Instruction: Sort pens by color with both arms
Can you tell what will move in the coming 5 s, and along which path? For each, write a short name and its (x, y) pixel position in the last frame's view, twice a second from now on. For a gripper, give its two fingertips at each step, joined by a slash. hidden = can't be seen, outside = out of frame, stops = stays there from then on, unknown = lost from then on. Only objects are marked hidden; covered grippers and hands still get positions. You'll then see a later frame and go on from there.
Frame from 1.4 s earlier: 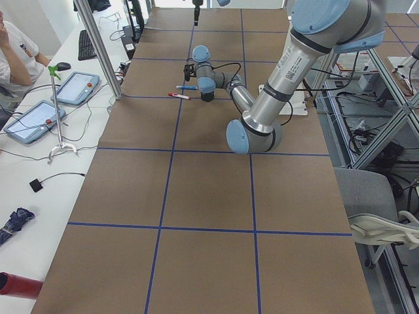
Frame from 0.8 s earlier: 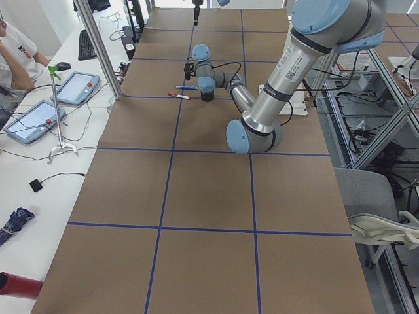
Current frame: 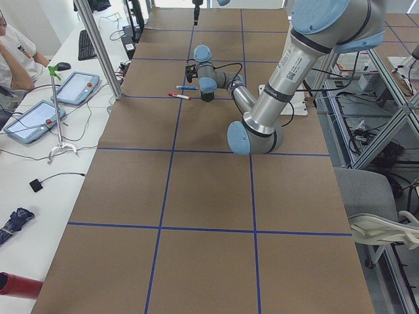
green highlighter pen: hidden hidden hidden hidden hidden hidden (178, 78) (174, 84) (169, 90) (167, 96) (168, 100)
robot's left gripper: (208, 89)/(207, 82) (209, 89)/(208, 83) (209, 88)/(208, 85) (209, 86)/(209, 84) (208, 76)/(207, 73) (195, 70)/(195, 67) (182, 78)/(181, 75) (183, 85)/(183, 82) (178, 91)/(178, 88) (173, 96)/(173, 93) (174, 99)/(173, 97)

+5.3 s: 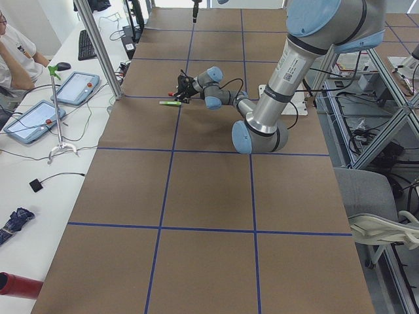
robot's left gripper: (175, 100)/(175, 96) (178, 99)/(177, 89) (182, 87)/(182, 74) (180, 88)/(180, 74) (173, 101)/(174, 87) (171, 121)/(173, 105) (169, 131)/(173, 115) (167, 137)/(171, 120) stops
robot's right gripper: (195, 23)/(196, 18) (195, 23)/(196, 18) (194, 23)/(195, 17) (192, 22)/(194, 17) (189, 32)/(193, 27) (195, 53)/(200, 47) (201, 76)/(204, 67) (206, 88)/(207, 78) (208, 90)/(208, 82) stops

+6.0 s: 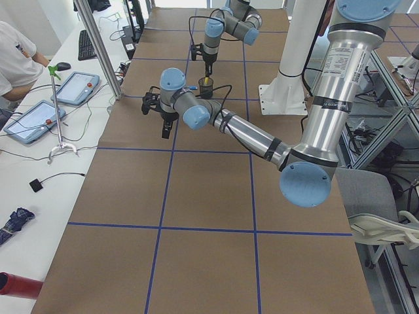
yellow highlighter pen: (206, 82) (195, 76) (184, 69) hidden hidden hidden hidden hidden hidden hidden hidden
robot's right gripper: (207, 77)/(207, 75) (201, 64)/(201, 62) (184, 65)/(185, 64) (175, 76)/(174, 74) (172, 86)/(172, 84) (171, 97)/(170, 95) (174, 102)/(173, 99) (175, 103)/(174, 101) (176, 104)/(175, 100) (179, 103)/(175, 94) (178, 88)/(174, 77)

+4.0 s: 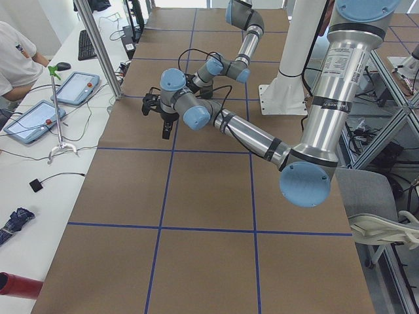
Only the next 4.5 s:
robot's left gripper: (166, 137)/(170, 121) (166, 137)/(170, 120) (165, 136)/(169, 119) (162, 140)/(166, 123) (156, 151)/(162, 134) (157, 169)/(167, 152) (169, 187)/(176, 168) (171, 189)/(178, 170) (171, 185)/(178, 166) (171, 185)/(178, 166)
robot's right gripper: (176, 104)/(175, 100) (179, 104)/(175, 95) (179, 90)/(174, 79) (177, 63)/(175, 54) (177, 37)/(177, 31) (181, 20)/(181, 14) (188, 15)/(187, 9) (192, 15)/(192, 10) stops

